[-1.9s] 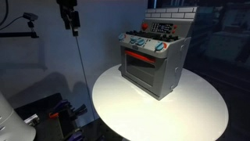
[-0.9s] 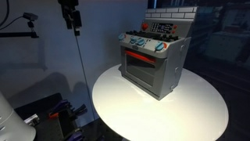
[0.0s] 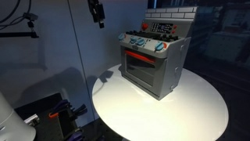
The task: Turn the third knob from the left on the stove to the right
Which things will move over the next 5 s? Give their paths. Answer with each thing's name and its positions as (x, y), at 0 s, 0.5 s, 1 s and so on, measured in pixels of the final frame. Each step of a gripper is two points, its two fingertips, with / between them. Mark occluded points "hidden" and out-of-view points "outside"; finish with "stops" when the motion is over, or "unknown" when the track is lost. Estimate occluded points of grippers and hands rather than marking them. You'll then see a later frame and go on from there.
gripper: (102, 28)/(97, 23) (117, 32)/(113, 28) (128, 33)/(125, 28) (135, 33)/(133, 27) (135, 33)/(133, 27) (138, 34)/(136, 27) (140, 37)/(139, 29) (141, 40)/(140, 31) (140, 41)/(139, 32) (140, 42)/(140, 33) (142, 42)/(141, 33)

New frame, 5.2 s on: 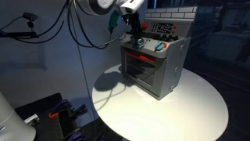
gripper: (142, 42)/(141, 33) (142, 42)/(142, 34) (142, 42)/(142, 34) (142, 42)/(142, 35) (143, 41)/(142, 36) (143, 41)/(142, 36) (143, 41)/(143, 39) (143, 40)/(143, 40) stops

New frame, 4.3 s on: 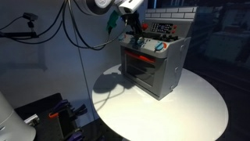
gripper: (143, 40)/(143, 40) (142, 39)/(142, 39) (141, 40)/(141, 39) (138, 42)/(140, 33) (138, 41)/(139, 31) (138, 42)/(138, 32) (140, 42)/(139, 33) (141, 42)/(140, 36) (141, 42)/(141, 37) (141, 42)/(141, 38) (142, 42)/(141, 39)

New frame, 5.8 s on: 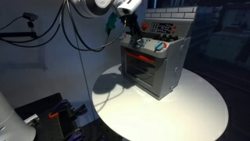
gripper: (142, 42)/(142, 40) (142, 41)/(142, 41) (142, 41)/(142, 41) (142, 41)/(142, 41) (142, 41)/(142, 41) (142, 41)/(142, 40) (142, 41)/(143, 40) (143, 40)/(143, 40) (143, 40)/(143, 40) (143, 40)/(143, 40) (138, 41)/(140, 33)

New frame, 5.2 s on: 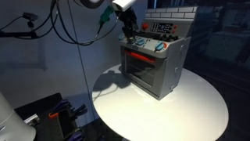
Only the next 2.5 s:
gripper: (134, 41)/(137, 31) (127, 41)/(128, 32) (118, 43)/(118, 36) (105, 41)/(104, 37) (92, 36)/(91, 34) (84, 26)/(83, 25)

